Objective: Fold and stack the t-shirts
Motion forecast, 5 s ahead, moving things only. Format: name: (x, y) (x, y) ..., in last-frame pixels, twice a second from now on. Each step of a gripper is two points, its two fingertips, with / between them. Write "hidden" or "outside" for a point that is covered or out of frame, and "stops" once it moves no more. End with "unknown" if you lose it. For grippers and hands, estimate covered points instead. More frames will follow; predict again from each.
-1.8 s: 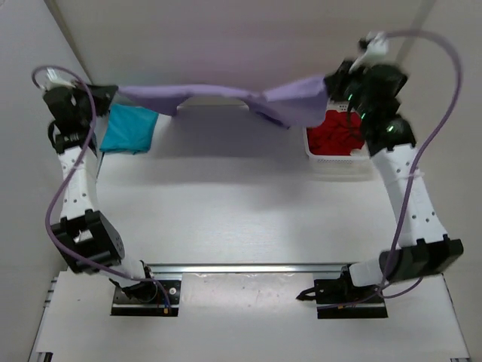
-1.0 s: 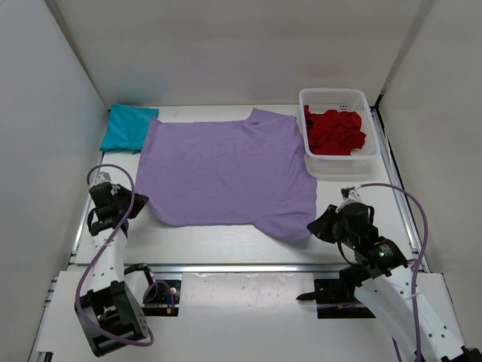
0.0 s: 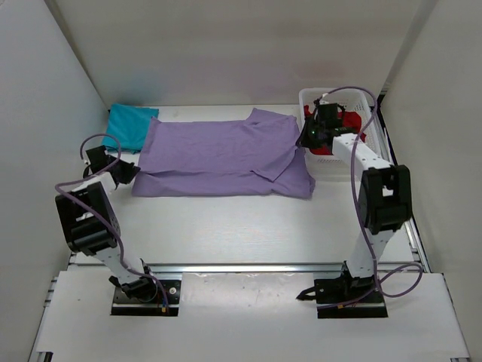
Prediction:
purple t-shirt: (226, 156) (226, 155) (226, 155) (226, 155) (227, 160) (229, 176) (230, 181) stops
robot's left gripper: (138, 169)/(138, 169) (137, 171)/(140, 164) (149, 202)/(152, 195) (148, 192)/(148, 192) (143, 190)/(143, 190) (139, 211)/(139, 211) (146, 205)/(148, 200) (207, 208)/(209, 207) (205, 214)/(208, 213) (205, 212)/(207, 211) (209, 207)/(211, 206)
robot's right gripper: (298, 143)/(299, 144) (290, 131)/(300, 133) (309, 184)/(314, 186) (309, 186)/(315, 189) (311, 191)/(313, 192) (323, 214)/(325, 215) (316, 212)/(318, 213) (277, 209)/(283, 210) (275, 204)/(278, 205) (260, 165)/(262, 166) (279, 205)/(282, 206)

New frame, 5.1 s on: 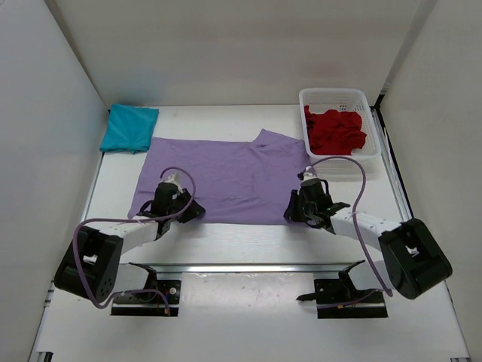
purple t-shirt: (230, 181) (231, 186) (232, 191) (233, 194) (233, 194) (233, 194) (233, 191) stops
white plastic basket: (339, 127) (344, 126) (350, 124) (353, 124) (353, 124) (353, 124) (353, 124) (354, 124) (361, 123) stops
red t-shirt: (334, 131) (340, 130) (346, 130) (350, 129) (350, 129) (350, 129) (350, 129) (351, 129) (359, 129) stops
robot's left gripper: (202, 211)/(204, 210) (198, 222)/(203, 219) (199, 191)/(203, 188) (192, 169)/(195, 166) (210, 194)/(214, 192) (207, 191)/(210, 188) (206, 191)/(209, 188) (204, 190)/(207, 187) (202, 188)/(206, 185) (202, 187)/(205, 184) (186, 173)/(189, 170)
robot's right gripper: (285, 214)/(287, 215) (293, 204)/(300, 205) (300, 154)/(301, 154) (305, 143)/(312, 145) (277, 137)/(286, 138) (273, 143)/(277, 143) (263, 132)/(269, 131) (282, 122)/(289, 122) (295, 129)/(303, 130) (292, 132)/(300, 133) (294, 130)/(296, 131)

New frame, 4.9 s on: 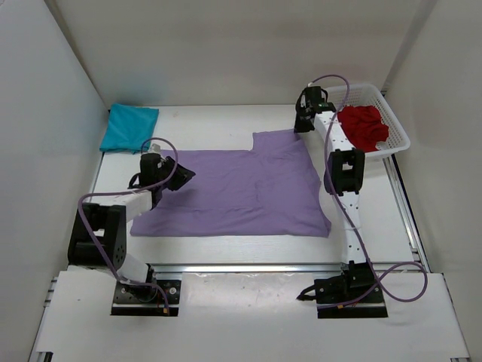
purple t-shirt: (233, 190) (233, 189) (233, 189) (233, 189) (233, 190) (232, 195) (230, 201) stops
robot's left gripper: (190, 176)/(193, 173) (152, 150)/(156, 146) (149, 153)/(155, 147) (151, 152)/(153, 150) (151, 157)/(151, 157) (147, 157)/(147, 157) (139, 170)/(139, 170) (140, 191)/(140, 191) (155, 171)/(159, 167) (172, 198)/(174, 195) (190, 203)/(192, 201)
robot's right gripper: (295, 131)/(296, 131) (288, 127)/(289, 127) (282, 124)/(283, 124) (279, 125)/(281, 125) (288, 134)/(289, 134) (303, 161)/(305, 161) (311, 187)/(312, 187) (313, 214)/(315, 214) (301, 196)/(303, 196) (273, 183)/(282, 182) (274, 186)/(277, 186)

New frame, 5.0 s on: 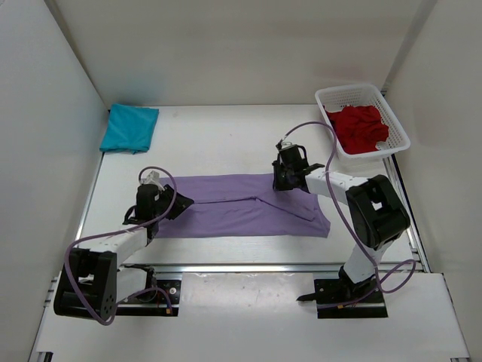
purple t-shirt: (230, 204) (230, 204) (230, 204) (230, 204) (230, 204) (230, 205) (230, 207) (230, 207) (231, 204) (221, 184) (218, 179)
robot's left gripper: (190, 203)/(192, 201) (195, 203)/(198, 201) (201, 205)/(204, 203) (205, 207)/(208, 205) (206, 206)/(209, 204) (208, 205)/(211, 203) (208, 200)/(211, 198) (205, 199)/(208, 196) (219, 202)/(222, 201) (218, 209)/(222, 208) (214, 208)/(219, 207)
robot's right gripper: (274, 186)/(277, 186) (269, 204)/(271, 204) (276, 185)/(281, 184) (270, 187)/(277, 187) (272, 187)/(274, 186) (268, 207)/(270, 207) (267, 208)/(271, 208) (266, 222)/(268, 222) (293, 197)/(294, 197) (262, 133)/(264, 134) (257, 166)/(263, 165)

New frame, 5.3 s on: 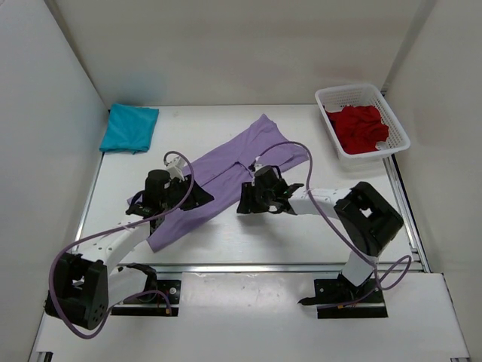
purple t-shirt: (218, 179) (218, 180) (237, 189) (242, 192) (244, 183) (244, 179) (244, 179) (244, 178) (244, 174) (247, 163) (248, 159)
robot's left gripper: (208, 198)/(213, 197) (204, 197)/(209, 195) (213, 204)/(218, 202) (215, 210)/(220, 208) (213, 211)/(219, 210) (185, 218)/(194, 215) (196, 234)/(201, 233) (201, 242)/(201, 242) (205, 217)/(205, 217) (214, 166)/(214, 166) (217, 162)/(218, 161)
robot's right gripper: (237, 210)/(245, 210) (212, 211)/(216, 211) (275, 204)/(284, 207) (290, 163)/(296, 167) (271, 130)/(280, 132) (261, 204)/(272, 202) (255, 249)/(263, 248) (256, 256)/(258, 256) (270, 226)/(272, 226) (281, 176)/(282, 176) (278, 163)/(280, 163)

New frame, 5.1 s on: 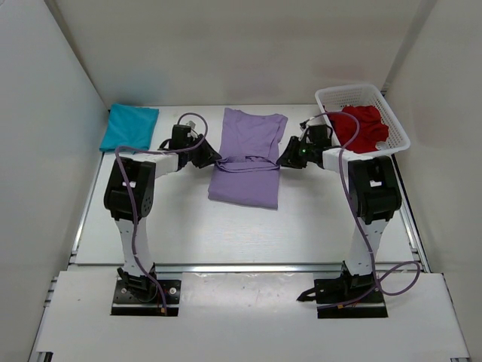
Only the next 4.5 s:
purple t-shirt: (248, 158) (248, 158) (243, 169) (242, 172) (242, 172) (242, 172) (241, 173) (242, 176) (245, 179) (248, 177)
robot's left gripper: (215, 161)/(220, 157) (223, 179)/(226, 177) (215, 210)/(218, 208) (207, 213)/(212, 211) (203, 220)/(205, 219) (200, 218)/(210, 213) (209, 216)/(209, 216) (205, 228)/(205, 228) (209, 178)/(209, 178) (222, 147)/(222, 147)
robot's right gripper: (278, 162)/(282, 164) (269, 183)/(270, 184) (273, 211)/(274, 211) (248, 190)/(249, 190) (251, 173)/(253, 174) (274, 209)/(284, 211) (273, 217)/(276, 218) (270, 240)/(271, 240) (284, 191)/(285, 192) (288, 151)/(289, 152)

